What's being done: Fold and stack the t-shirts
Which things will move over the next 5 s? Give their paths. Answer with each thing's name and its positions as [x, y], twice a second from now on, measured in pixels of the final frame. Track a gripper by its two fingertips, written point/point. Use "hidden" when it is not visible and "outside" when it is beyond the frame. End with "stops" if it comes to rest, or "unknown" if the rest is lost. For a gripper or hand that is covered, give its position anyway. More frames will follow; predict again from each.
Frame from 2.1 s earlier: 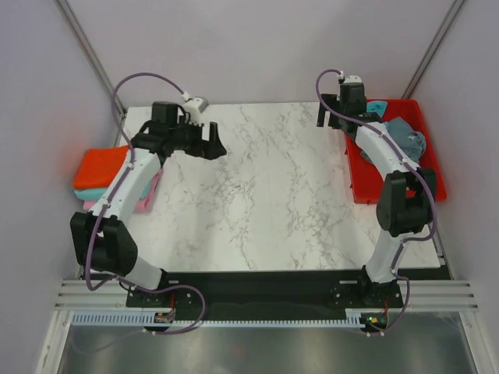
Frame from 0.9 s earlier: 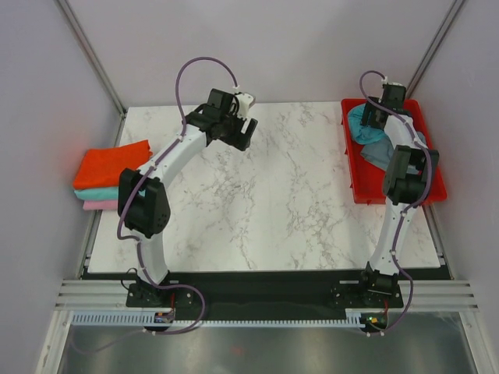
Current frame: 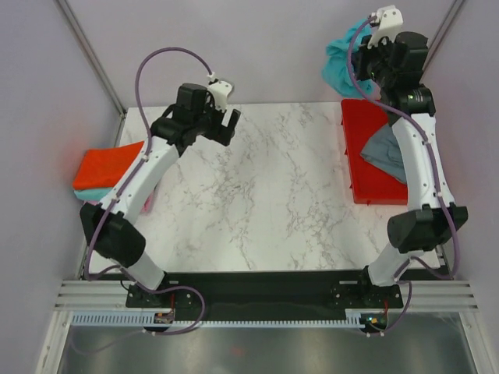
teal t-shirt: [349, 62] [243, 177] [233, 199] [233, 199] [233, 199] [233, 199] [233, 200] [234, 193] [240, 155] [260, 124] [278, 149]
robot's left gripper: [210, 121]/[234, 133] [185, 130]/[212, 141] [193, 175]/[216, 184] [183, 167]/[206, 171] [185, 163]/[208, 167] [185, 163]/[208, 167] [185, 162]/[208, 166] [185, 163]/[208, 167] [184, 159]/[208, 162] [182, 145]/[207, 147] [199, 154]/[221, 154]
robot's right gripper: [352, 56]/[352, 56] [300, 108]/[325, 97] [271, 153]/[285, 150] [250, 165]/[260, 163] [255, 170]/[264, 168] [258, 170]/[264, 169] [262, 173]/[262, 173] [261, 160]/[261, 160] [251, 93]/[251, 93] [276, 87]/[276, 87] [341, 138]/[347, 137]

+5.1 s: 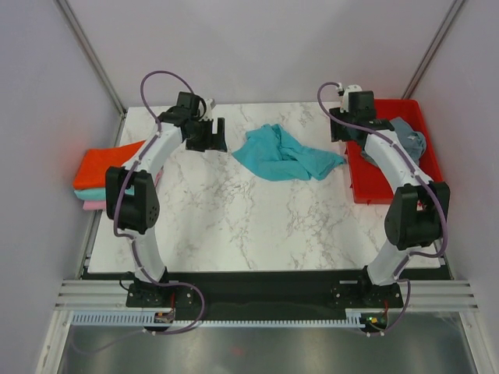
teal t-shirt: [284, 157] [284, 157] [284, 157] [284, 157] [281, 154] [270, 149] [259, 158] [264, 181] stops
robot's left gripper: [206, 150]/[226, 151] [227, 150]/[245, 153] [229, 153]/[242, 155] [236, 154]/[236, 154] [234, 157]/[234, 157] [218, 138]/[218, 138] [210, 170]/[210, 170] [209, 169]/[225, 174] [211, 146]/[226, 149] [211, 136]/[226, 139] [210, 136]/[225, 139]
robot's right gripper: [332, 135]/[348, 133] [286, 147]/[299, 141] [288, 151]/[301, 145] [293, 156]/[306, 149] [304, 154]/[304, 154] [296, 117]/[296, 117] [284, 112]/[284, 112] [301, 134]/[314, 128] [269, 159]/[273, 155] [273, 152]/[277, 148] [276, 154]/[280, 150]

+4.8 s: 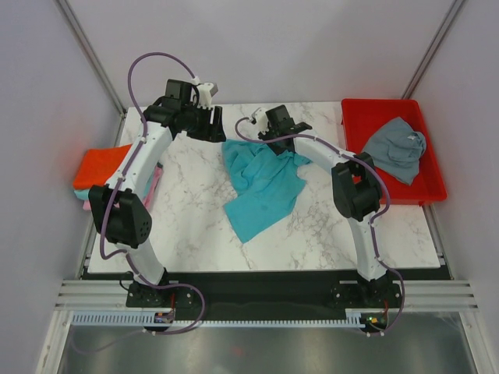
teal t-shirt: [264, 182] [264, 182] [264, 182] [264, 182] [265, 180] [266, 176] [267, 175] [265, 171] [252, 147] [261, 147] [264, 181]
robot's left gripper: [210, 136]/[225, 139] [209, 136]/[225, 139] [209, 136]/[225, 139] [209, 136]/[225, 139] [212, 138]/[229, 141] [216, 142]/[228, 144] [222, 143]/[232, 145] [229, 146]/[229, 146] [202, 88]/[202, 88] [172, 127]/[172, 127] [192, 152]/[192, 152]
robot's right gripper: [275, 150]/[278, 146] [276, 155]/[281, 151] [278, 161]/[281, 157] [282, 156]/[282, 156] [281, 125]/[281, 125] [285, 103]/[285, 103] [287, 100]/[287, 100] [291, 99]/[291, 99] [309, 75]/[309, 75] [363, 56]/[363, 56] [319, 102]/[319, 102]

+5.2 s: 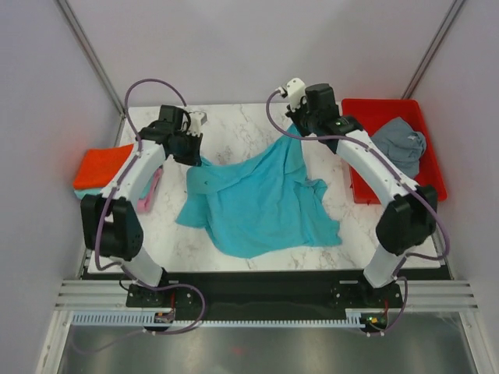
teal t-shirt: [261, 203] [264, 197] [264, 196] [264, 196] [264, 196] [264, 196] [264, 196] [263, 194] [262, 170] [268, 152] [276, 182]
robot's left gripper: [199, 163]/[199, 163] [182, 156]/[197, 157] [186, 195]/[199, 194] [189, 190]/[199, 190] [190, 190]/[199, 191] [194, 191]/[197, 191] [194, 189]/[197, 189] [195, 189]/[195, 189] [182, 144]/[182, 144] [161, 130]/[161, 130] [136, 138]/[136, 138]
robot's right gripper: [298, 122]/[298, 122] [294, 116]/[294, 116] [292, 116]/[292, 116] [292, 115]/[292, 115] [293, 115]/[293, 115] [293, 115]/[293, 115] [293, 115]/[293, 115] [293, 114]/[293, 114] [317, 90]/[317, 90] [362, 76]/[362, 76] [430, 111]/[430, 111]

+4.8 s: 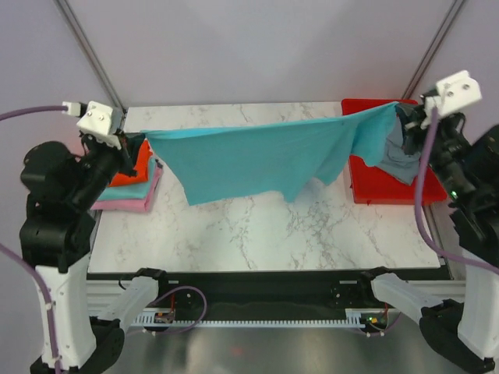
teal t-shirt: [269, 156] [284, 214] [276, 227] [268, 216] [268, 215] [268, 215] [268, 215] [268, 215] [268, 215] [268, 209] [264, 163]
robot's left gripper: [143, 132]/[143, 132] [169, 152]/[169, 152] [195, 181]/[195, 181] [194, 165]/[194, 165] [197, 172]/[197, 172] [195, 179]/[195, 179] [195, 180]/[195, 180] [196, 180]/[196, 180] [196, 179]/[196, 179] [198, 176]/[198, 176] [190, 127]/[190, 127]
robot's right gripper: [398, 102]/[398, 102] [372, 117]/[372, 117] [295, 139]/[295, 139] [260, 152]/[269, 144] [281, 124]/[290, 118] [270, 134]/[278, 129] [270, 131]/[279, 126] [272, 135]/[281, 130] [274, 135]/[279, 133] [279, 131]/[279, 131] [318, 62]/[318, 62]

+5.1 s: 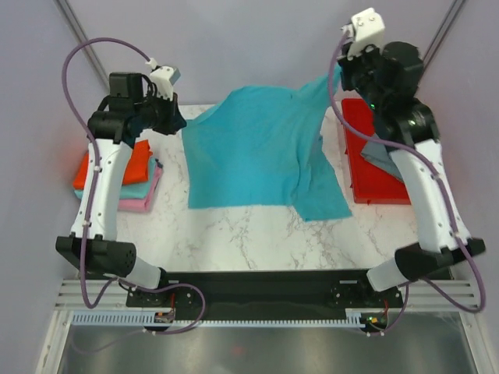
teal t-shirt: [264, 150] [300, 156] [289, 231] [282, 227] [270, 211] [264, 200] [262, 192] [260, 184] stops
robot's left gripper: [185, 123]/[185, 123] [125, 140]/[125, 140] [101, 168]/[101, 168] [175, 159]/[175, 159] [190, 165]/[190, 165] [184, 134]/[184, 134] [179, 125]/[179, 125] [177, 126]/[177, 126] [173, 131]/[173, 131] [165, 140]/[165, 140] [173, 125]/[173, 125]
robot's right gripper: [342, 57]/[342, 57] [444, 94]/[444, 94] outside [356, 105]/[356, 105] [317, 123]/[317, 123] [315, 104]/[315, 104] [307, 105]/[307, 105] [312, 108]/[312, 108] [317, 102]/[317, 102] [321, 109]/[321, 109] [323, 105]/[323, 105]

